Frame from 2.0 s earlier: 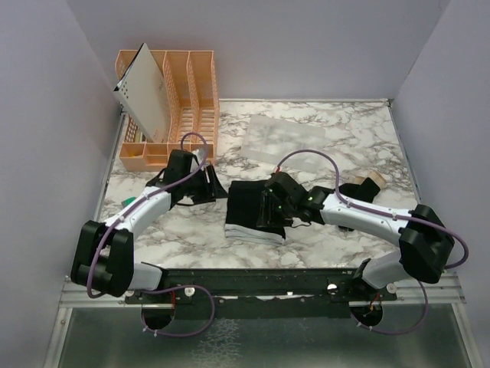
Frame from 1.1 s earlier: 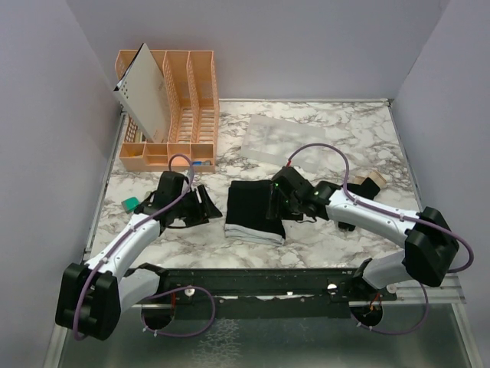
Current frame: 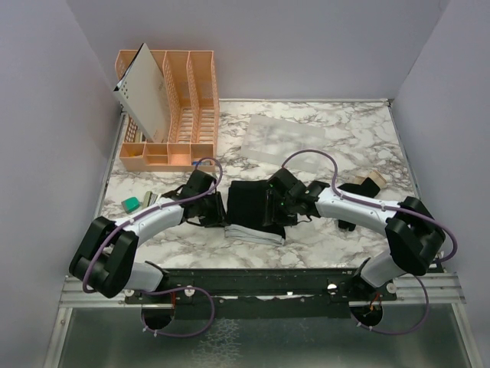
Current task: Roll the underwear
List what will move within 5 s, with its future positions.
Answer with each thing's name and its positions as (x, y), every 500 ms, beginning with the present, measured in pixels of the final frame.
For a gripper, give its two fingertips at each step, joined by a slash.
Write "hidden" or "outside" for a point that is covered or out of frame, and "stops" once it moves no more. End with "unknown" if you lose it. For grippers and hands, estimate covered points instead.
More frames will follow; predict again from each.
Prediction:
robot's left gripper: (225, 225)/(230, 223) (230, 221)/(230, 221) (229, 222)/(232, 221) (224, 227)/(232, 225) (225, 227)/(230, 226) (227, 226)/(229, 225) (230, 222)/(230, 222) (232, 220)/(232, 220) (229, 234)/(229, 234) (223, 231)/(233, 228) (237, 191)/(246, 188)
robot's right gripper: (265, 223)/(278, 225) (266, 228)/(280, 228) (275, 237)/(288, 240) (271, 234)/(283, 236) (270, 232)/(280, 235) (271, 233)/(279, 235) (274, 232)/(274, 232) (279, 231)/(279, 231) (285, 242)/(286, 242) (281, 230)/(296, 231) (276, 195)/(277, 195)

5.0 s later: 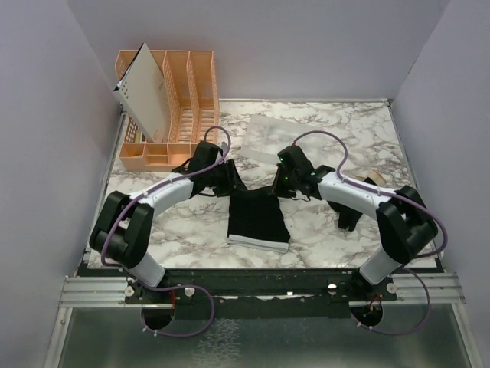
black underwear with white waistband: (257, 219) (257, 220) (257, 220) (260, 217) (262, 217) (263, 217) (264, 218) (267, 218) (274, 219) stops
robot's left gripper: (238, 192)/(247, 189) (239, 193)/(246, 191) (238, 195)/(244, 193) (238, 194)/(244, 192) (238, 193)/(246, 191) (234, 190)/(245, 187) (221, 201)/(236, 195) (202, 201)/(221, 189) (205, 202)/(224, 190) (194, 208)/(210, 191) (188, 211)/(204, 193)
robot's right gripper: (269, 193)/(271, 193) (262, 195)/(263, 195) (261, 188)/(265, 189) (269, 199)/(273, 200) (271, 188)/(280, 189) (282, 225)/(286, 226) (280, 212)/(293, 213) (284, 236)/(293, 238) (291, 219)/(305, 220) (253, 240)/(264, 234) (254, 245)/(262, 240)

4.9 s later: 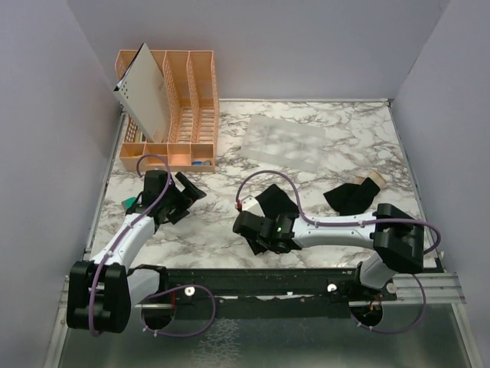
black underwear with white waistband: (276, 219) (276, 219) (275, 219) (274, 220) (274, 220) (274, 220) (274, 220) (258, 223) (246, 225) (250, 222) (253, 219)
robot's left gripper: (189, 211)/(204, 193) (188, 211)/(204, 194) (200, 207)/(213, 194) (230, 214)/(242, 204) (237, 210)/(243, 206) (240, 209)/(248, 203) (242, 208)/(243, 207) (226, 205)/(226, 205) (211, 206)/(211, 206) (226, 194)/(226, 194) (239, 189)/(239, 189)
robot's right gripper: (254, 244)/(262, 238) (257, 246)/(260, 244) (259, 245)/(259, 245) (255, 247)/(255, 247) (254, 247)/(254, 247) (254, 248)/(254, 248) (254, 248)/(254, 248) (241, 247)/(241, 247) (227, 244)/(227, 244) (238, 237)/(238, 237) (252, 233)/(252, 233)

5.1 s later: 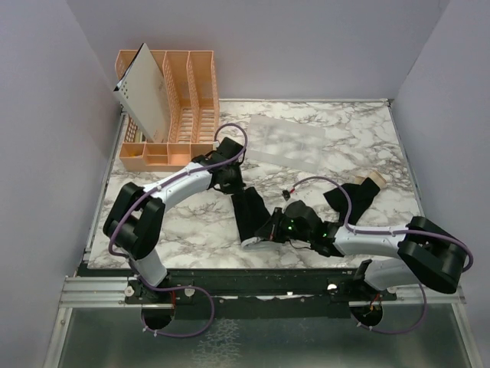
black underwear with white waistband: (254, 219) (257, 219) (260, 219) (262, 217) (265, 216) (265, 217) (266, 217) (269, 216) (270, 216) (274, 215) (279, 211)
robot's left gripper: (242, 191)/(242, 191) (253, 189)/(253, 189) (255, 189)/(255, 189) (257, 188)/(257, 188) (259, 188)/(263, 187) (260, 181)/(272, 178) (251, 174)/(265, 169) (217, 181)/(234, 172) (189, 181)/(207, 169) (188, 181)/(205, 169) (220, 171)/(238, 164)
robot's right gripper: (256, 233)/(256, 233) (266, 231)/(266, 231) (271, 232)/(271, 232) (274, 229)/(274, 229) (277, 228)/(281, 229) (277, 217)/(283, 219) (270, 223)/(270, 223) (276, 215)/(279, 215) (244, 227)/(250, 225) (250, 243)/(257, 241) (277, 233)/(294, 234)

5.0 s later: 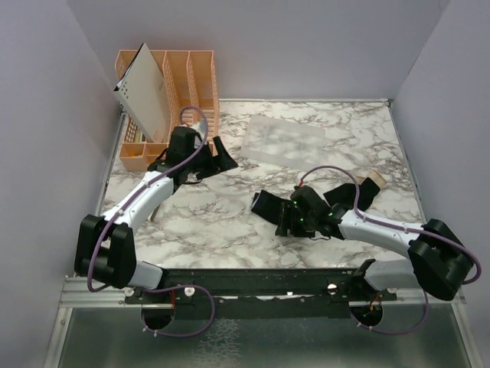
black underwear with white waistband: (279, 211) (281, 211) (282, 212) (282, 212) (280, 214) (274, 216) (269, 217) stops
robot's left gripper: (219, 171)/(237, 164) (270, 165)/(288, 173) (265, 185)/(279, 195) (261, 192)/(272, 199) (261, 200)/(264, 200) (245, 221)/(249, 220) (244, 239)/(258, 232) (231, 214)/(253, 210) (251, 191)/(270, 192) (256, 198)/(266, 200) (259, 203)/(260, 203)
robot's right gripper: (277, 233)/(294, 234) (282, 231)/(303, 240) (281, 228)/(301, 240) (282, 218)/(299, 235) (286, 214)/(300, 232) (282, 203)/(299, 217) (269, 193)/(288, 199) (277, 189)/(298, 194) (285, 203)/(304, 212) (282, 205)/(298, 213) (273, 194)/(284, 200)

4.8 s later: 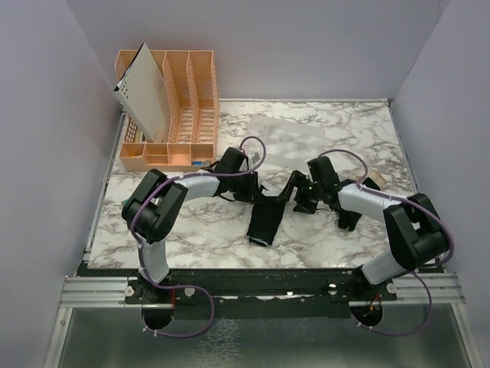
robot's left gripper: (258, 202)/(262, 202) (256, 205)/(257, 205) (244, 204)/(259, 200) (247, 243)/(260, 239) (254, 238)/(264, 234) (259, 238)/(261, 238) (260, 239)/(261, 238) (252, 244)/(266, 238) (257, 250)/(267, 244) (255, 244)/(265, 238) (260, 240)/(263, 238)
robot's right gripper: (277, 200)/(293, 209) (268, 190)/(279, 195) (277, 190)/(296, 195) (284, 231)/(295, 237) (280, 235)/(289, 242) (272, 235)/(280, 243) (273, 240)/(276, 243) stops

